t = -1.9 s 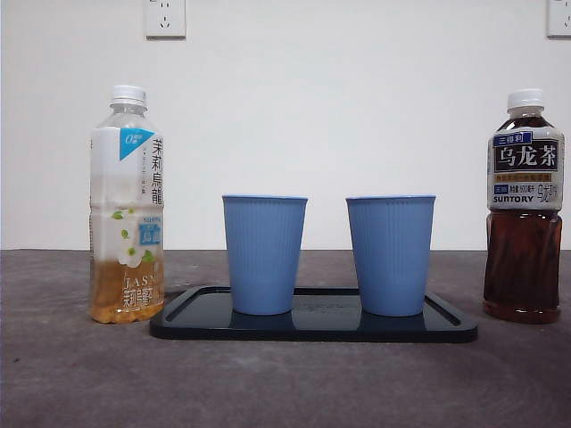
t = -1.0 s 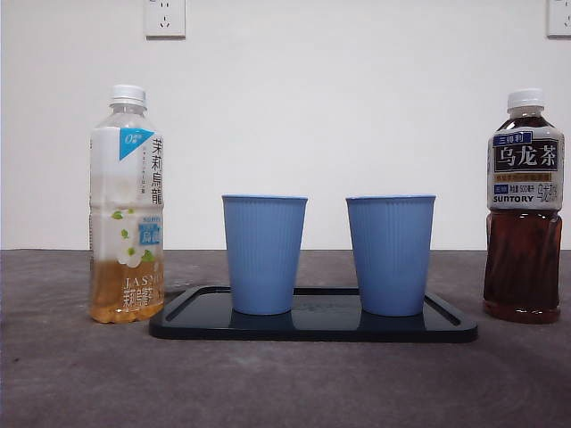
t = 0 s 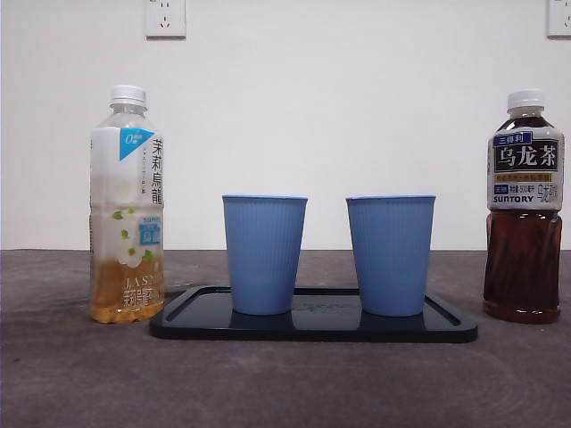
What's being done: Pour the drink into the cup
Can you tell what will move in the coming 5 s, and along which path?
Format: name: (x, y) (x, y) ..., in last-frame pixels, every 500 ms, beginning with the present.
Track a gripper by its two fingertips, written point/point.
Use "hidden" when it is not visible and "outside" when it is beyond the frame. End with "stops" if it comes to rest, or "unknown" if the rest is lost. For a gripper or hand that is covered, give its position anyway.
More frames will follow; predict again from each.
dark oolong tea bottle: (525, 211) (525, 211) (525, 211) (525, 211) (525, 211) (525, 211) (525, 211) (526, 211) (535, 190) (537, 157) (524, 156)
left gripper: outside outside outside outside (62, 0)/(14, 2) (81, 0)/(30, 12) (88, 0)/(36, 22) (89, 0)/(37, 24) (89, 0)/(37, 24) (90, 0)/(36, 31) (92, 0)/(39, 40)
right gripper: outside outside outside outside (534, 91)/(569, 125) (498, 137)/(558, 163) (478, 174)/(542, 196) (485, 185)/(526, 199) (491, 168)/(528, 180) (502, 170)/(531, 169) (512, 187)/(525, 181)

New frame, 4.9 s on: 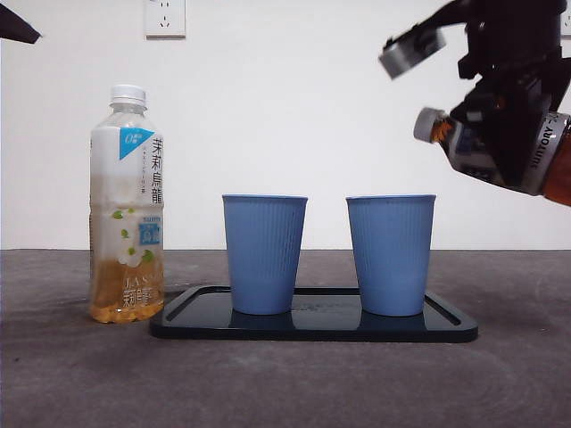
dark oolong tea bottle: (526, 155) (514, 160) (511, 157) (515, 122) (552, 36) (558, 88) (540, 169) (528, 196) (520, 210) stops
left gripper: (92, 0)/(38, 39) (93, 0)/(40, 43) (92, 0)/(38, 47) (91, 0)/(37, 48) (91, 0)/(37, 49) (90, 0)/(36, 50) (89, 0)/(34, 51) (91, 0)/(35, 55) (92, 0)/(37, 60) (93, 0)/(38, 62) (91, 0)/(33, 72)
right gripper: (513, 185)/(528, 180) (507, 195)/(511, 186) (509, 196)/(507, 186) (506, 156)/(517, 149) (525, 40)/(551, 42) (517, 67)/(561, 81) (498, 149)/(545, 164) (488, 172)/(534, 184) (480, 184)/(531, 193) (474, 161)/(544, 168) (496, 97)/(563, 106)

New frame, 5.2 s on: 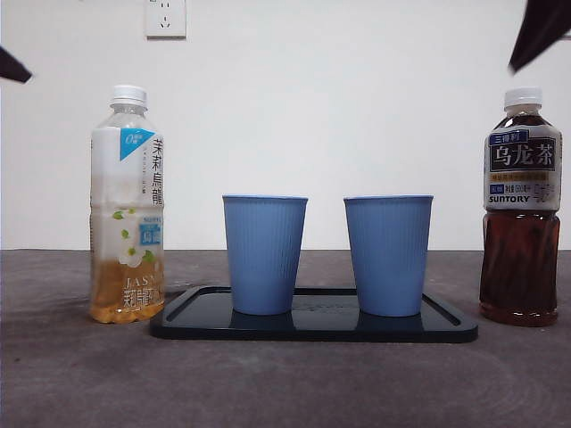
white-labelled jasmine tea bottle: (127, 210) (127, 210) (127, 210) (127, 210) (126, 210) (122, 198) (121, 165) (97, 160) (96, 180) (114, 171) (120, 151)
left gripper: (89, 0)/(29, 78) (105, 123)/(37, 163) (146, 179)/(82, 203) (164, 189)/(105, 206) (165, 191)/(123, 204) (161, 179)/(125, 190) (166, 149)/(125, 157) (144, 161)/(109, 160) (139, 191)/(114, 181) (151, 195)/(137, 184) (144, 186)/(149, 176)

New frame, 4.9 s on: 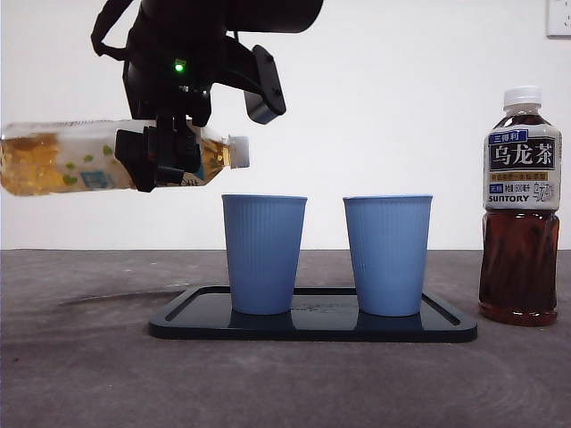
white-labelled jasmine tea bottle: (120, 156) (121, 134) (124, 136) (120, 132) (87, 127) (103, 172) (118, 206) (113, 209) stops
left gripper: (145, 190)/(147, 179) (143, 171)/(157, 164) (145, 175)/(161, 167) (164, 152)/(142, 136) (134, 131)/(88, 125) (144, 165)/(93, 165) (156, 193)/(102, 194) (145, 176)/(64, 176) outside outside outside

